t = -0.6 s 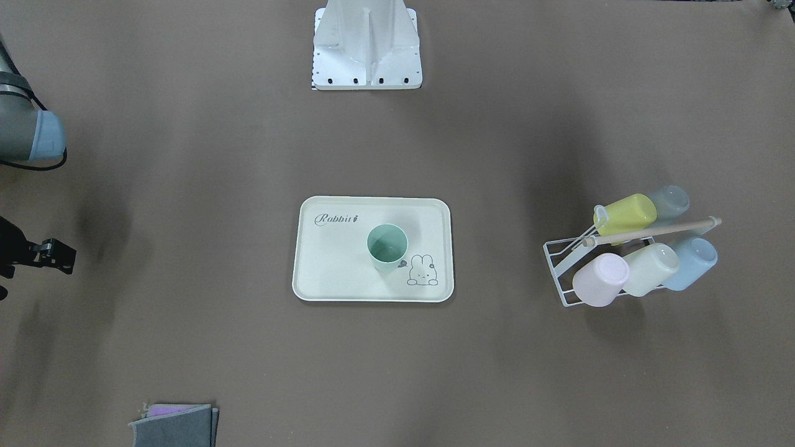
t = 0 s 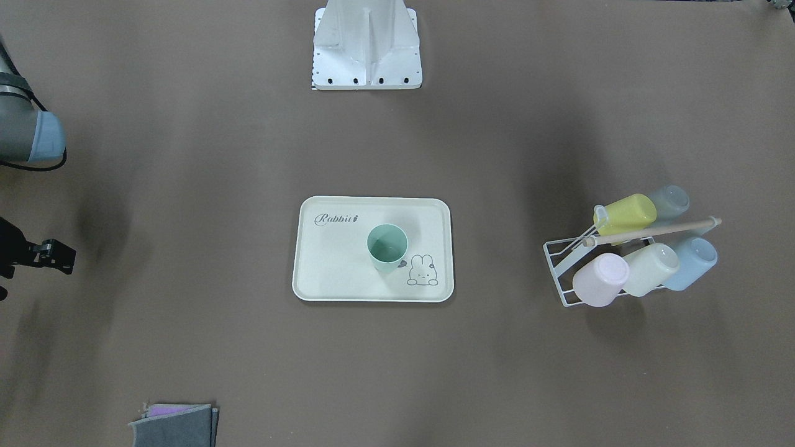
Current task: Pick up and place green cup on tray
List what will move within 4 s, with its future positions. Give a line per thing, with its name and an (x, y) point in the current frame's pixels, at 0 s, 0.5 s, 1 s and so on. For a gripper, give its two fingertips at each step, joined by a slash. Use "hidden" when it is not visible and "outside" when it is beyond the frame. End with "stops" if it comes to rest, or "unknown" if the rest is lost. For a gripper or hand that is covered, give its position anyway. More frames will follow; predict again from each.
robot's right gripper: (69, 270)/(15, 274) (68, 270)/(14, 274) (70, 269)/(16, 273) (75, 268)/(22, 272) (84, 265)/(32, 270) (58, 267)/(0, 271) outside outside outside

